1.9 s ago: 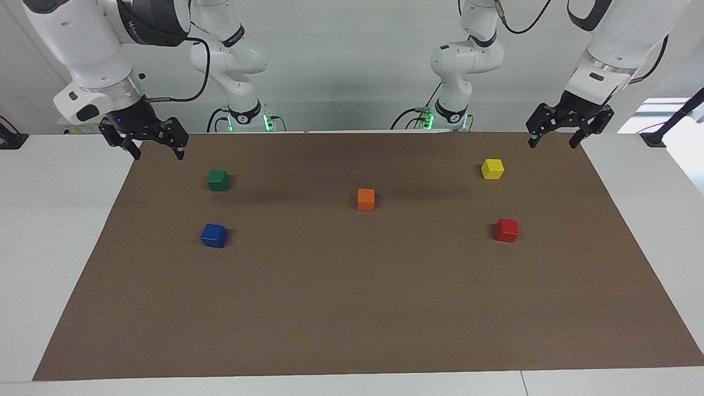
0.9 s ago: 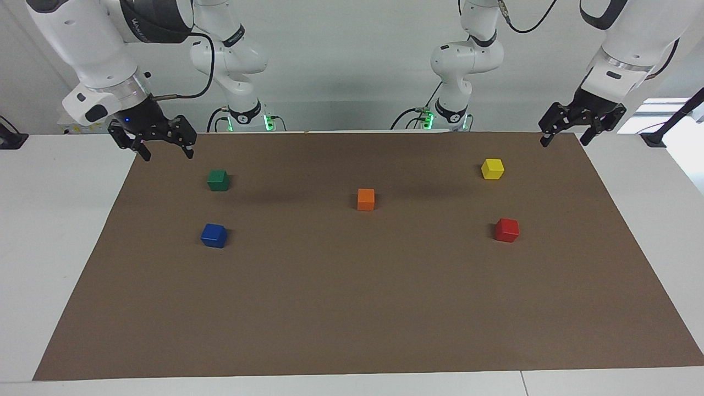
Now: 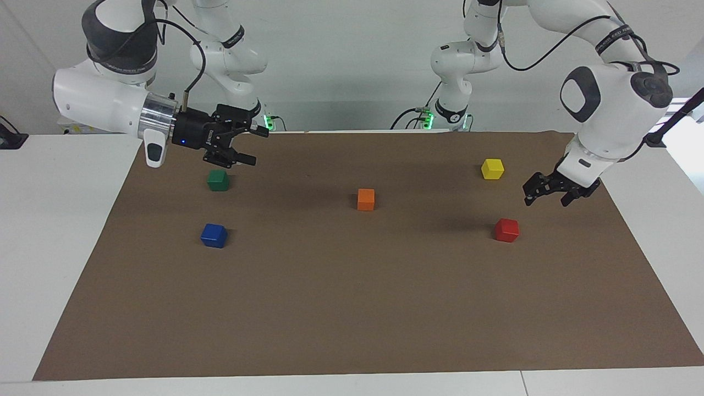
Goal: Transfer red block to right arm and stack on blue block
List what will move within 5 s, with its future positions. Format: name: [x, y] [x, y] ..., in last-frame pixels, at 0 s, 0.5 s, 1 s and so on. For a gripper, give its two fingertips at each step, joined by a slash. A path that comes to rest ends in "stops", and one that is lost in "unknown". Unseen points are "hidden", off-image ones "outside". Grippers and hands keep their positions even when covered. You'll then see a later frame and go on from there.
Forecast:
red block: [507, 230] [507, 230] [507, 230] [507, 230] [507, 229] [508, 206] [472, 164] [432, 125] [404, 127] [371, 142] [357, 148]
robot's left gripper: [529, 203]/[563, 203] [513, 226]/[545, 228] [499, 229]/[529, 232] [495, 229]/[525, 233] [495, 230]/[513, 232] [497, 209]/[513, 209] [463, 167]/[475, 160] [424, 132]/[428, 118] [397, 140]/[393, 123] [368, 155]/[361, 138] [357, 161]/[348, 145]
robot's right gripper: [256, 160]/[268, 134] [290, 160]/[283, 131] [328, 148]/[302, 126] [359, 142]/[333, 127] [363, 150]/[338, 137] [367, 158]/[342, 146] stops

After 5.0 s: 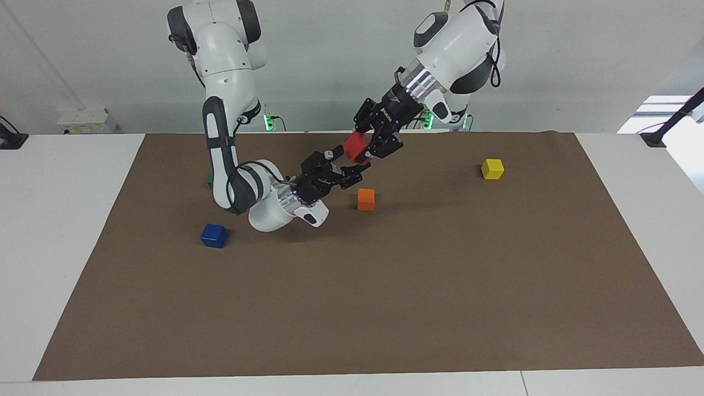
red block: [356, 148] [356, 153] [357, 154] [361, 154] [344, 146] [308, 144] [269, 163] [206, 195] [206, 220] [202, 227] [203, 230]
robot's left gripper: [357, 161]/[348, 145] [358, 166]/[348, 151] [358, 168]/[348, 150] [399, 154]/[383, 126] [444, 167]/[432, 143] [495, 183]/[493, 164] [509, 191]/[526, 176] [527, 182]/[558, 173] [513, 180]/[548, 174] [517, 174]/[551, 169] [518, 174]/[553, 169]
robot's right gripper: [369, 160]/[344, 148] [369, 162]/[355, 154] [370, 163]/[356, 156] [371, 162]/[357, 154] [339, 153]/[331, 144] [297, 159]/[303, 150] [233, 188]/[251, 184] [189, 201]/[212, 201] [192, 226]/[215, 226] [190, 233]/[210, 235] [193, 233]/[211, 236]

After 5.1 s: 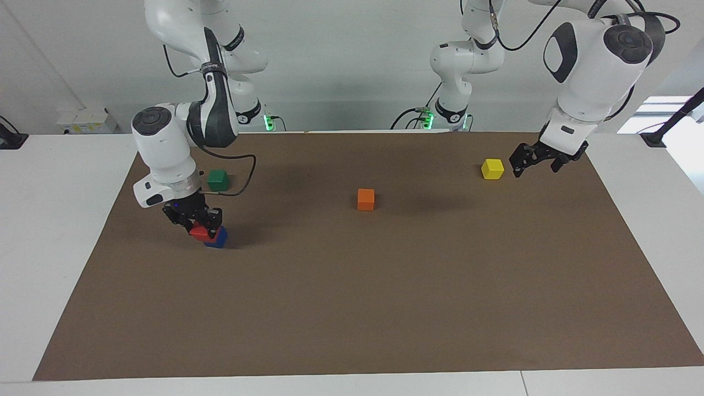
robot's right gripper: [193, 233]/[212, 236] [190, 230]/[209, 234] [193, 230]/[211, 233] [194, 230]/[212, 233] [194, 231]/[212, 234] [195, 231]/[213, 234] [195, 231]/[213, 234] [194, 229]/[220, 233] [179, 213]/[211, 219] [162, 167]/[200, 169] [155, 149]/[195, 149]

